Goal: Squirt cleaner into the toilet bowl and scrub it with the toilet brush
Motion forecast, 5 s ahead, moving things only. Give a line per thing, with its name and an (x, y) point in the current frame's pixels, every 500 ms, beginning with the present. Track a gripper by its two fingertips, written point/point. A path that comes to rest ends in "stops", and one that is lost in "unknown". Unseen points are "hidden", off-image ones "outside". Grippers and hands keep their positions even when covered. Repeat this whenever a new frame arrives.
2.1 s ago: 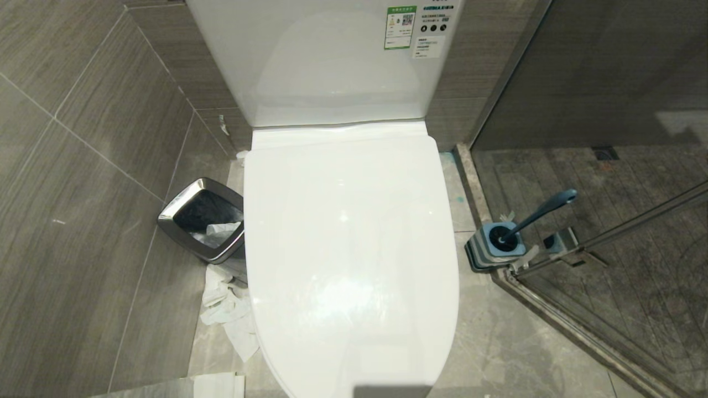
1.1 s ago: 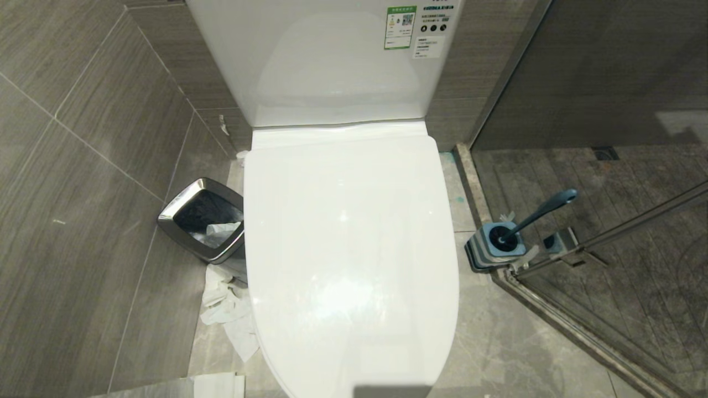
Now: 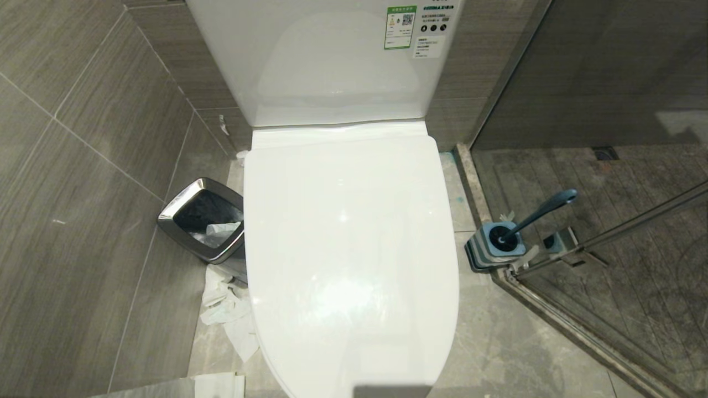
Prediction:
robot's left gripper: outside outside (29, 45)/(31, 45) (124, 100)/(126, 99) (162, 159)/(163, 158) (183, 220)/(183, 220) (198, 287)/(199, 278) (226, 300)/(225, 299) (243, 302)/(245, 305) (249, 307)/(253, 308) (260, 312)/(263, 315)

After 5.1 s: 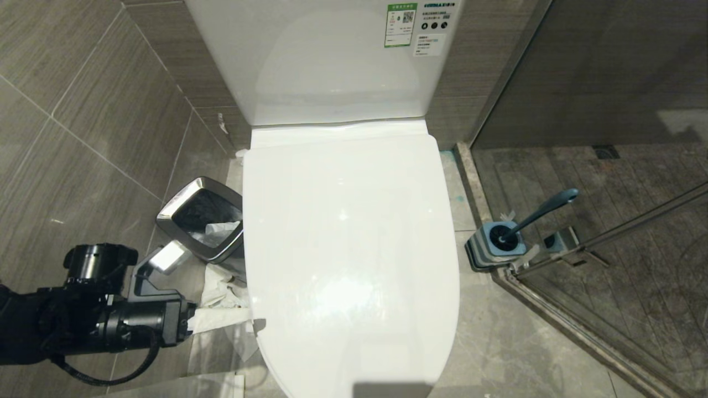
white toilet lid: (350, 272) (350, 272) (350, 272) (352, 272) (353, 274) (354, 275) (354, 276) (356, 273) (355, 258) (353, 242) (350, 179)
white toilet seat: hidden hidden hidden hidden hidden hidden hidden hidden (355, 269) (353, 256) (351, 201)
robot's left gripper: (261, 313)/(265, 316) (266, 317)/(270, 321) (271, 320)/(279, 326) (285, 329)/(294, 341) (295, 338)/(298, 349) (286, 330)/(283, 343) (276, 329)/(262, 338) (271, 312)/(247, 328) (268, 279)/(235, 270) (257, 271)/(218, 226) (241, 216)/(170, 78)

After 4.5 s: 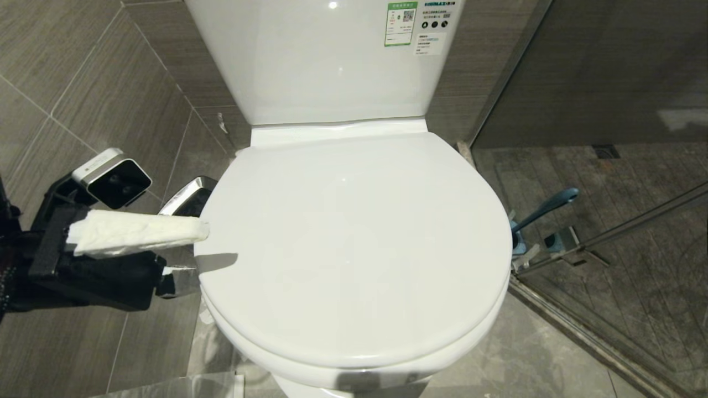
white toilet lid: (353, 247) (350, 183) (344, 130) (338, 77) (334, 39) stops
white toilet seat: (353, 260) (351, 205) (345, 148) (339, 91) (334, 48) stops
robot's left gripper: (258, 272)/(220, 230) (242, 221)/(176, 91) (216, 121)/outside (224, 40)/outside outside outside outside outside outside (187, 99)/(160, 19) (143, 26)/outside

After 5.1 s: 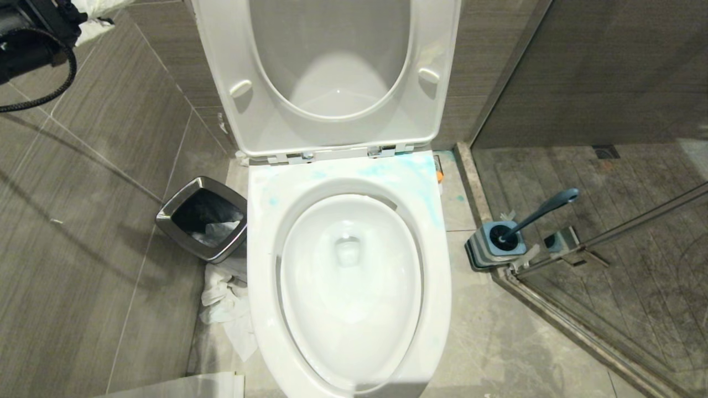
robot's left gripper: (133, 11)/outside outside outside outside outside outside outside outside outside outside outside

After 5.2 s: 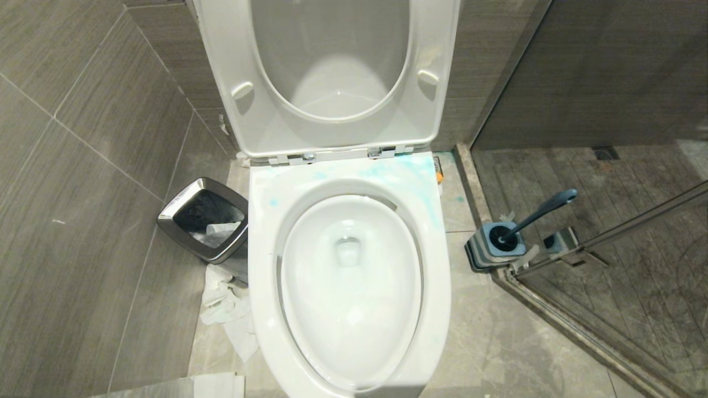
white toilet lid: (331, 42) (329, 38) (326, 24) (324, 15) (316, 8) (295, 3) (232, 3) (170, 2) stops
white toilet seat: (332, 46) (331, 42) (327, 29) (325, 18) (317, 10) (297, 3) (233, 3) (170, 2) stops
robot's right gripper: outside outside outside outside outside outside outside outside outside (668, 191)/(669, 191) (565, 163)/(566, 163)

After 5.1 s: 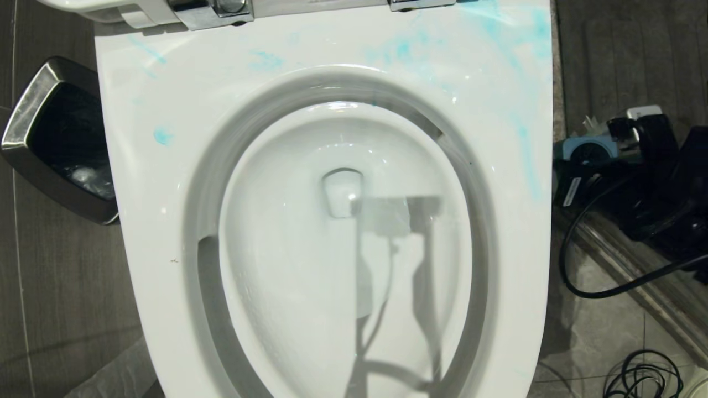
robot's right gripper: (558, 161)/(559, 161) (522, 162)/(550, 159) (478, 174)/(519, 167) (458, 142)/(504, 132) (458, 102)/(509, 88) (455, 85)/(506, 71) (460, 86)/(487, 78) (468, 72)/(494, 64) (497, 16)/(528, 8) outside outside

